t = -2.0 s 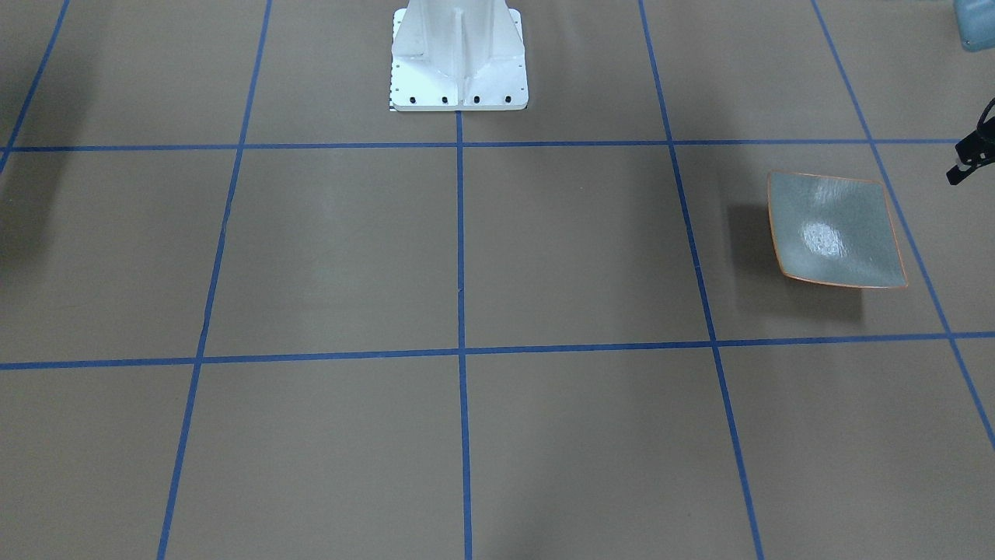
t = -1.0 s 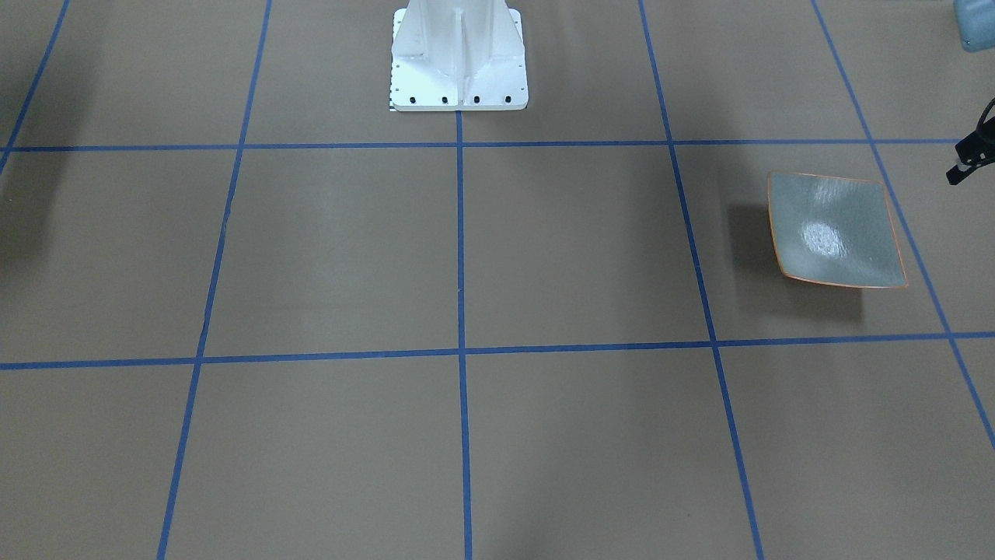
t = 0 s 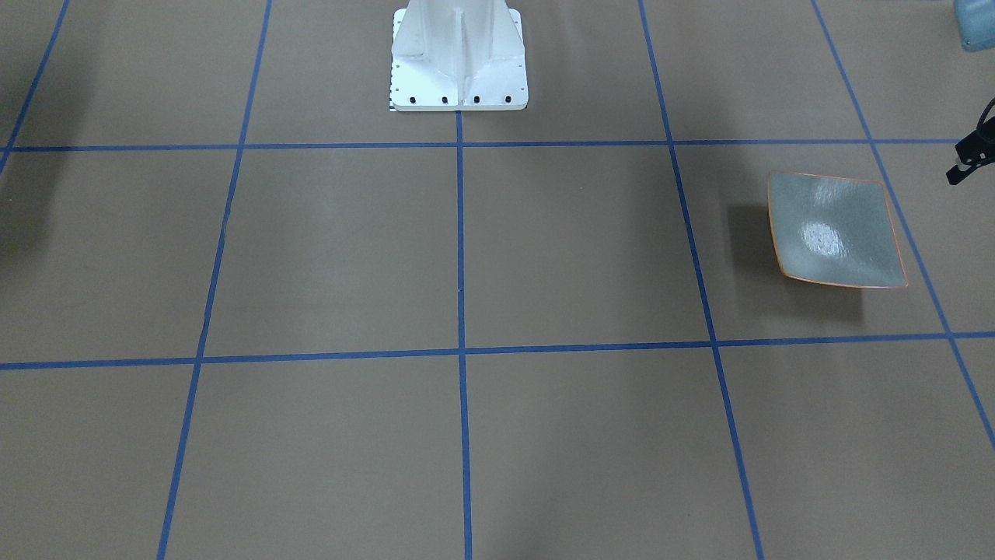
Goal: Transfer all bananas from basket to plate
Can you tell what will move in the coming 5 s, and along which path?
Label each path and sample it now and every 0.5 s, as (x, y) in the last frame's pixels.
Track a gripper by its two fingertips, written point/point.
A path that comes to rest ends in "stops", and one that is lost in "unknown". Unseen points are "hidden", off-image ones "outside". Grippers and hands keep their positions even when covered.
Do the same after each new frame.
small yellow banana: hidden hidden hidden hidden hidden hidden (350, 263) (403, 234) (431, 220) (447, 213) (456, 204)
robot's left gripper: outside/(950, 182) outside/(946, 180) outside/(944, 182) outside/(938, 205) (869, 258)/(811, 250) (739, 274)/(680, 264) (648, 289)/(592, 274) (604, 289)/(545, 265) (560, 281)/(503, 256) (530, 263)/(476, 240) (500, 250)/(448, 227)
robot's right gripper: outside outside outside outside (53, 297)/(25, 297) (269, 277)/(246, 278) (368, 239)/(347, 241) (418, 211)/(399, 215) (448, 197)/(431, 200) (460, 193)/(444, 197) (468, 182)/(453, 187)

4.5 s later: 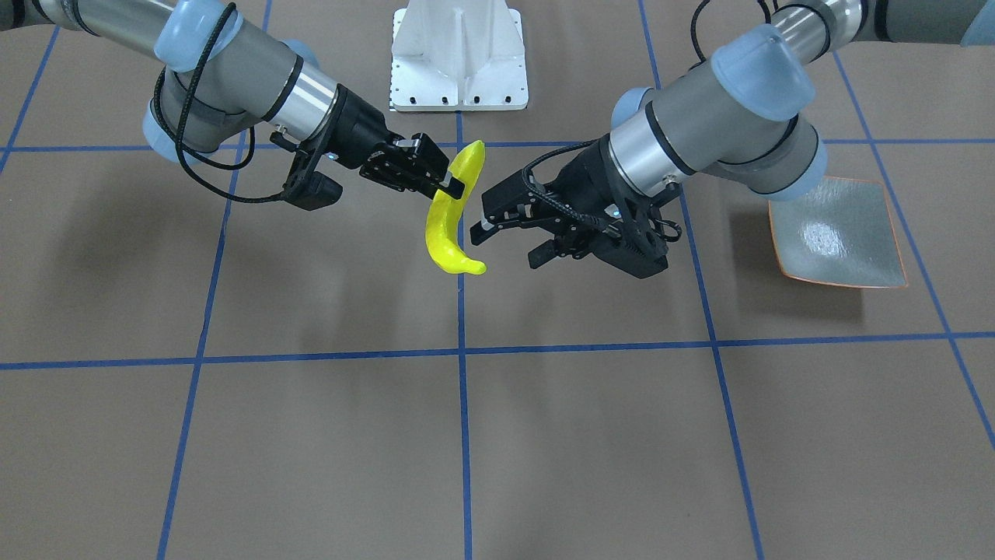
small yellow banana: (448, 213) (456, 203) (460, 199) (463, 195) (465, 192) (470, 192) (502, 198) (643, 221) (783, 237) (847, 233) (858, 231)
robot's left gripper: (528, 262)/(474, 239) (499, 249)/(447, 226) (484, 240)/(433, 216) (466, 236)/(424, 216) (454, 234)/(433, 225) (455, 233)/(434, 225) (492, 239)/(473, 232) (621, 263)/(604, 259) (776, 275)/(758, 272) (860, 267)/(840, 266) (868, 264)/(848, 264)
robot's right gripper: (460, 192)/(445, 196) (468, 182)/(453, 187) (471, 179)/(457, 184) (474, 173)/(460, 178) (473, 173)/(459, 178) (472, 167)/(443, 181) (434, 165)/(407, 181) (378, 199)/(355, 211) (358, 231)/(333, 239) (350, 249)/(325, 254) (350, 250)/(326, 254)

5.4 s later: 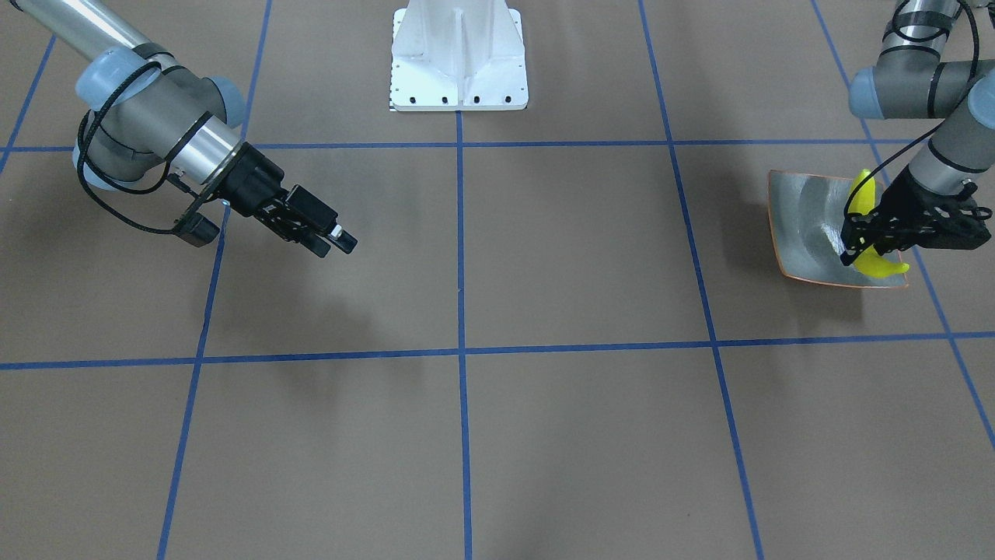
small yellow banana: (866, 229) (854, 230) (847, 230) stops
robot's left gripper: (862, 264)/(842, 263) (849, 261)/(829, 260) (857, 259)/(822, 257) (855, 253)/(811, 248) (872, 233)/(828, 224) (870, 222)/(824, 208) (862, 229)/(816, 215) stops
robot's right gripper: (353, 248)/(328, 253) (353, 248)/(329, 252) (354, 248)/(329, 252) (353, 248)/(329, 252) (310, 250)/(286, 254) (189, 268)/(162, 270) (12, 268)/outside outside outside outside outside

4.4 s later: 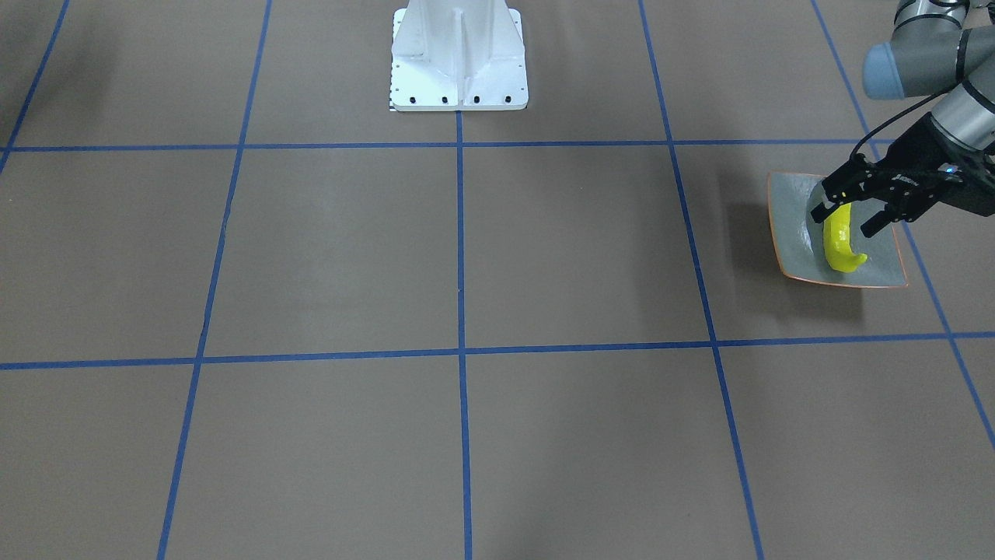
robot's left gripper: (859, 235)/(813, 221) (860, 233)/(814, 219) (860, 232)/(814, 217) (859, 231)/(813, 216) (859, 231)/(813, 216) (858, 229)/(813, 214) (858, 229)/(813, 214) (857, 234)/(812, 219) (828, 269)/(784, 256) (726, 303)/(682, 294) (672, 311)/(626, 304)
robot's right gripper: outside outside outside outside outside outside outside outside outside outside (109, 322)/(95, 327)

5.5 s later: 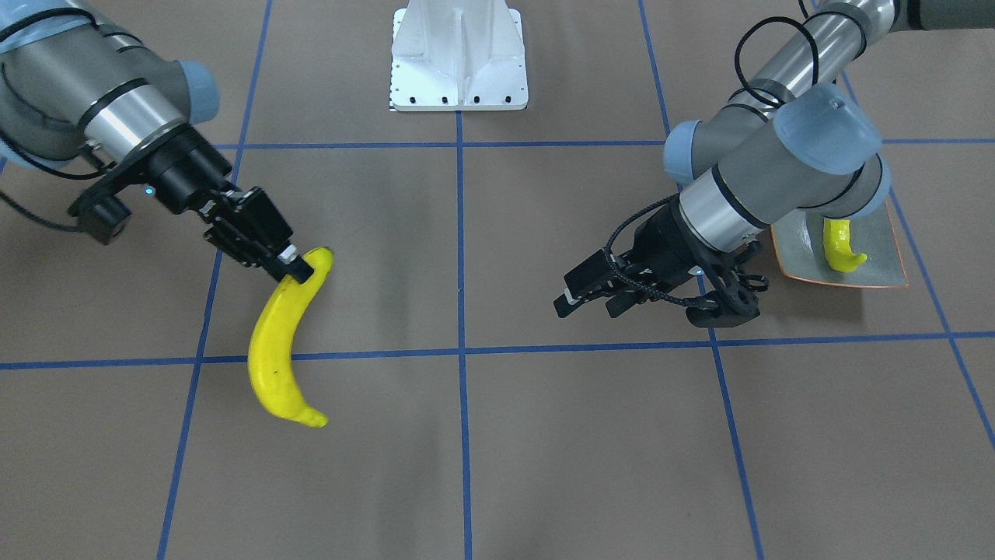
large yellow banana: (280, 339) (361, 280) (421, 234) (430, 217) (438, 199) (444, 188) (446, 184) (448, 180) (451, 178) (470, 183) (489, 187)
robot's left gripper: (608, 313)/(560, 311) (570, 305)/(522, 306) (543, 281)/(501, 282) (498, 249)/(466, 253) (469, 228)/(447, 229) (460, 220)/(438, 218) (456, 217)/(435, 214) (450, 215)/(430, 212) (441, 210)/(422, 206) (436, 209)/(426, 207) (451, 214)/(441, 211)
robot's right gripper: (307, 279)/(295, 284) (408, 206)/(402, 215) (445, 168)/(444, 179) (458, 146)/(459, 159) (461, 131)/(463, 145) (457, 124)/(461, 138) (460, 119)/(464, 134) (461, 115)/(466, 130) (461, 114)/(466, 128) (448, 102)/(460, 131) (415, 95)/(435, 131)

